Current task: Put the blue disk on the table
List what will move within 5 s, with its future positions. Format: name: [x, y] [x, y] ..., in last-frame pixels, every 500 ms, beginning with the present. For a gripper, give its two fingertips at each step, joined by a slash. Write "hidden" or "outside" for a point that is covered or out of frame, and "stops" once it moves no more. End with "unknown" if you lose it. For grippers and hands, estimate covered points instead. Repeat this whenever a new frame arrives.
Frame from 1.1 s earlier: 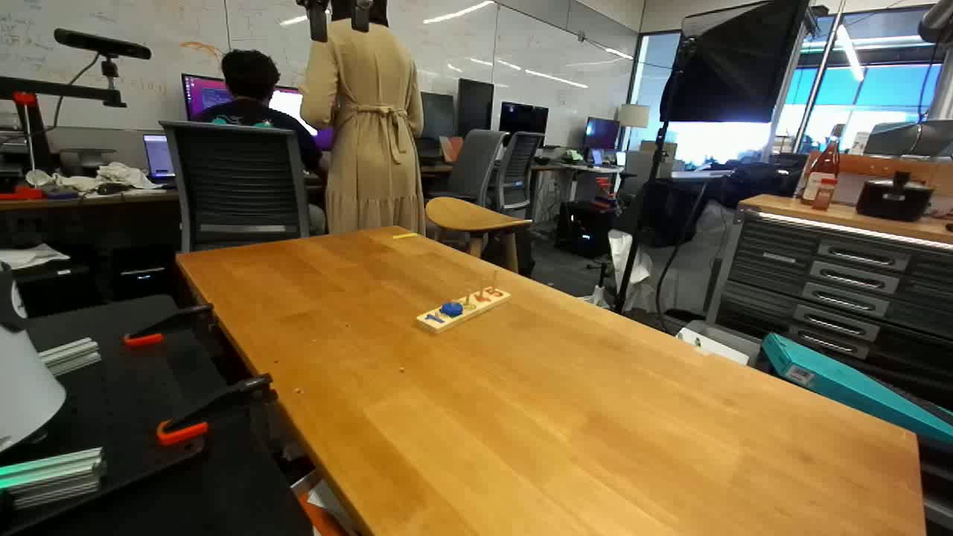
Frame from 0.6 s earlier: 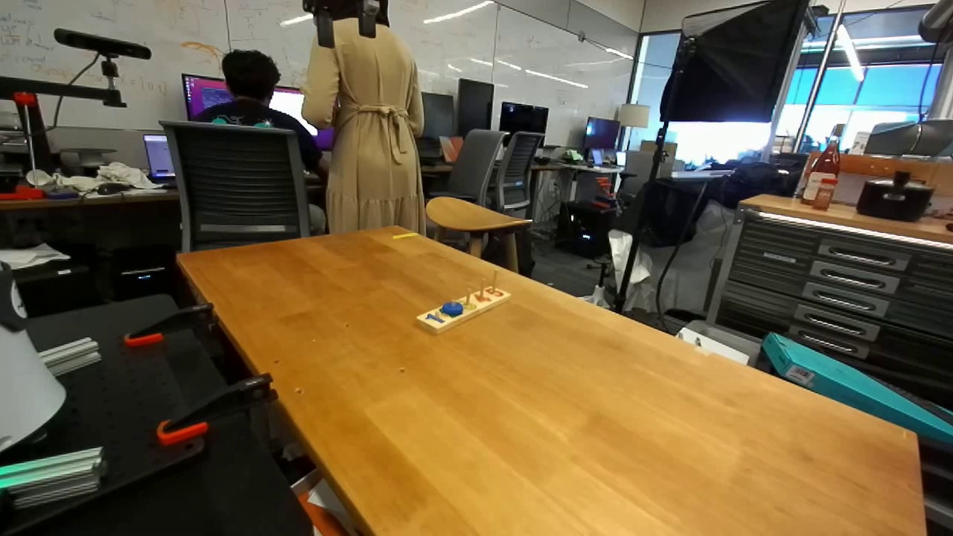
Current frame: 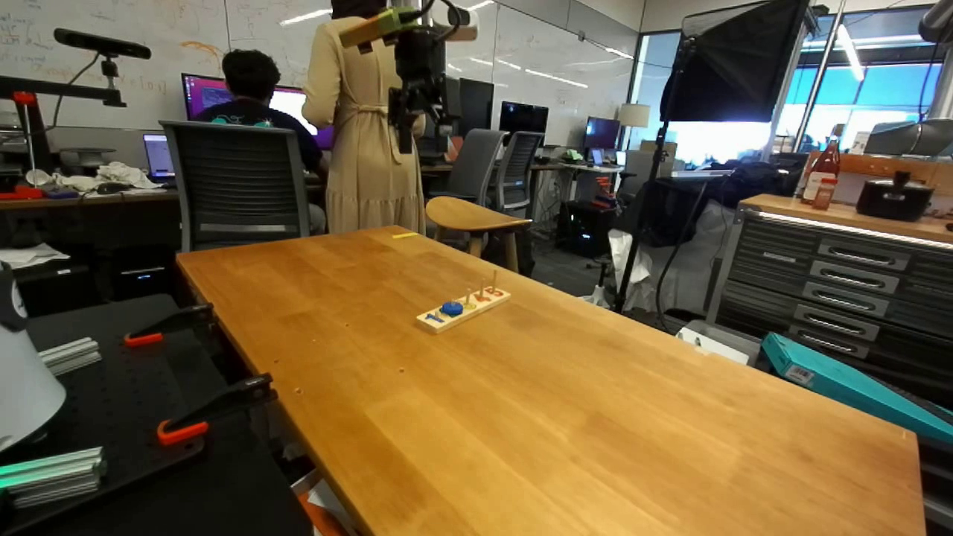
blue disk: [451, 308] [451, 308] [451, 308] [451, 308] [451, 308] [450, 308] [448, 308] [449, 308] [452, 305] [460, 302] [489, 304]
gripper: [442, 154]/[408, 155] [462, 226]/[432, 219] [468, 247]/[438, 239] [470, 284]/[445, 268] [463, 314]/[442, 293] [454, 324]/[433, 302] [458, 314]/[437, 293] [463, 314]/[448, 300] [463, 316]/[454, 306] [462, 303]/[454, 294] [488, 278]/[480, 271]

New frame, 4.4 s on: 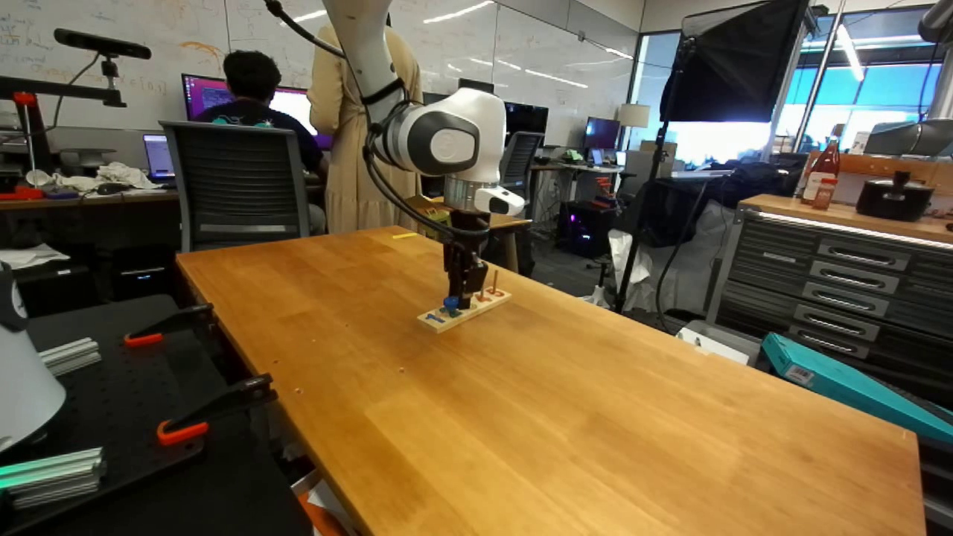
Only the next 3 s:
blue disk: [454, 302] [483, 303] [512, 305] [514, 329] [503, 353] stops
gripper: [463, 309]/[454, 300] [476, 279]/[468, 271] [531, 295]/[523, 286] [525, 343]/[518, 332] [511, 351]/[500, 333] [473, 255]/[447, 244] [445, 178]/[411, 173]

